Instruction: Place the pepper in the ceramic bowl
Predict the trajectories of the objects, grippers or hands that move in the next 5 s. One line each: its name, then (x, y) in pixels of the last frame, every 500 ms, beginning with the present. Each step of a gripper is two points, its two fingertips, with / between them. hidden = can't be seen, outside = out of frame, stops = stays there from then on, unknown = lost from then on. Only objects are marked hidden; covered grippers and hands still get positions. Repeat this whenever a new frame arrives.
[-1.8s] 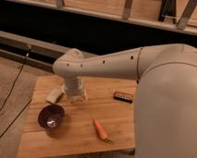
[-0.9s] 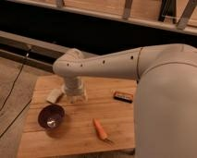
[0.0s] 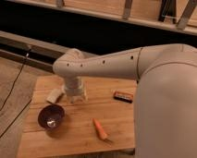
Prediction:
orange pepper: (101, 130) (101, 130) (101, 130) (101, 130) (101, 130) (101, 130) (101, 130) (101, 130) (101, 130) (101, 130) (101, 126)
robot's right gripper: (69, 104)/(88, 102) (69, 104)/(88, 102) (69, 104)/(88, 102) (71, 104)/(90, 101) (80, 111)/(98, 106) (85, 117)/(102, 112) (89, 126)/(105, 119) (89, 135)/(105, 129) (91, 139)/(107, 133) (98, 136)/(106, 133) (99, 131)/(105, 129)

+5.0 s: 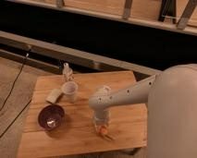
orange pepper: (101, 126) (92, 120) (83, 115) (74, 109) (63, 105) (53, 106) (50, 110) (49, 112) (50, 112) (52, 112) (52, 112)
robot's right gripper: (99, 131)/(105, 129) (96, 124)/(101, 122) (86, 118)/(91, 115) (76, 114)/(80, 111) (66, 112)/(70, 108) (56, 112)/(61, 108) (51, 116)/(55, 112) (51, 118)/(54, 113) (51, 122)/(62, 110) (47, 124)/(63, 108) (45, 124)/(61, 109)

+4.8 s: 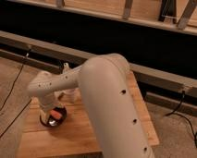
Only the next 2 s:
robot's right gripper: (46, 124)/(61, 108) (45, 123)/(61, 107) (47, 115)/(65, 100) (51, 111)/(70, 97) (51, 111)/(69, 97)

